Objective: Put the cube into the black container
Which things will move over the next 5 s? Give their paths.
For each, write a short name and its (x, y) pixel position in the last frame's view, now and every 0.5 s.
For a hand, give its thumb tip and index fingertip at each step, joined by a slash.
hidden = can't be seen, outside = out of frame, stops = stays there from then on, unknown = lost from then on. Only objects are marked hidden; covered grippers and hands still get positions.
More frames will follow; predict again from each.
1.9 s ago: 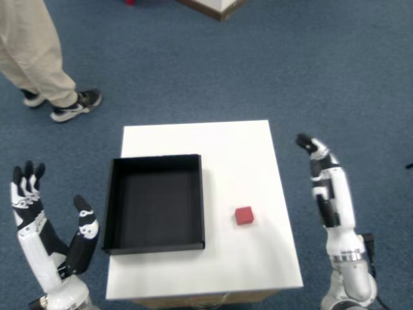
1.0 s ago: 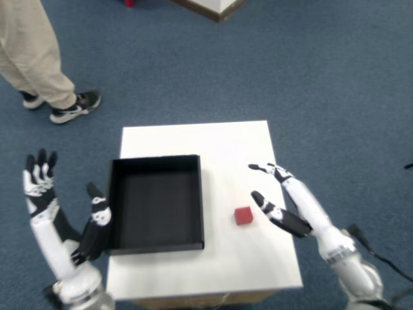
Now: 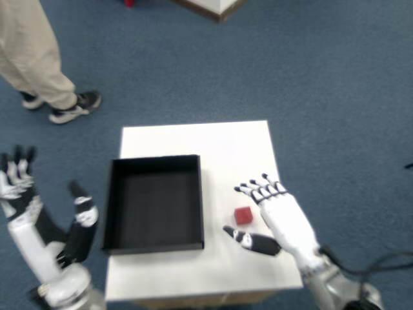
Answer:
red cube: (244, 216) (244, 216) (244, 216) (244, 216) (244, 216) (244, 216) (244, 216) (244, 216) (244, 216) (244, 216) (246, 224)
left robot hand: (72, 182)/(5, 155) (65, 187)/(8, 145) (55, 191)/(2, 149) (50, 191)/(0, 147) (47, 192)/(0, 144) (50, 194)/(0, 142) (55, 194)/(0, 138) (59, 194)/(3, 137) (64, 197)/(6, 136) (63, 199)/(5, 138) (60, 200)/(2, 139)
right robot hand: (225, 228)/(236, 189) (222, 226)/(233, 185) (231, 225)/(241, 185) (238, 225)/(248, 187) (242, 227)/(251, 191) (246, 233)/(255, 198) (247, 236)/(257, 203) (239, 236)/(250, 203) (233, 235)/(244, 202) (235, 235)/(244, 205) (238, 235)/(246, 210)

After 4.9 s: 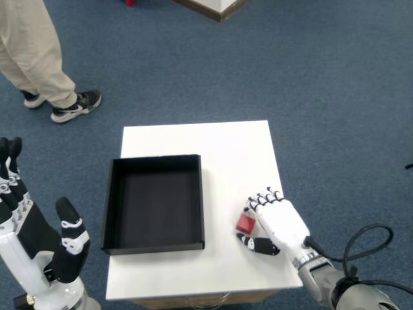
red cube: (246, 223) (248, 225) (250, 224) (251, 221) (243, 209) (225, 188) (207, 175) (196, 178) (182, 181) (170, 184) (163, 188)
left robot hand: (61, 200)/(3, 139) (59, 200)/(1, 140) (61, 196)/(2, 139) (63, 192)/(4, 138) (60, 188)/(3, 136) (50, 183)/(0, 134) (48, 181)/(0, 130) (61, 185)/(3, 129) (78, 188)/(11, 135) (95, 192)/(19, 145) (101, 196)/(26, 148)
right robot hand: (237, 235)/(245, 210) (242, 234)/(249, 212) (245, 233)/(253, 213) (245, 230)/(254, 211) (236, 218)/(246, 199) (217, 198)/(226, 177) (199, 185)/(206, 162) (190, 189)/(196, 165) (176, 192)/(181, 168) (163, 196)/(167, 171) (157, 200)/(161, 175)

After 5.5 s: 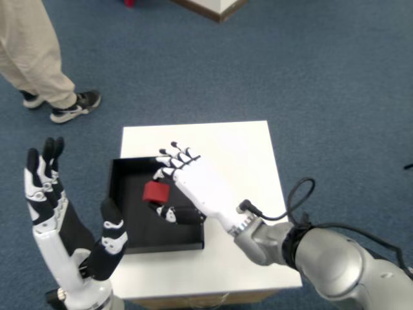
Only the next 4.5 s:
red cube: (156, 192) (170, 212) (184, 231) (187, 234) stops
left robot hand: (107, 200)/(33, 150) (106, 202)/(33, 153) (104, 203)/(34, 155) (91, 201)/(25, 153) (74, 197)/(15, 150) (58, 194)/(5, 147) (45, 192)/(1, 155) (50, 195)/(5, 154) (54, 196)/(11, 154) (55, 194)/(8, 153)
right robot hand: (150, 204)/(155, 179) (153, 203)/(157, 177) (155, 201)/(158, 175) (184, 187)/(188, 161) (219, 169)/(224, 144) (254, 151)/(260, 127) (299, 156)/(286, 127) (303, 159)/(291, 132) (301, 161)/(290, 135) (296, 162)/(285, 137)

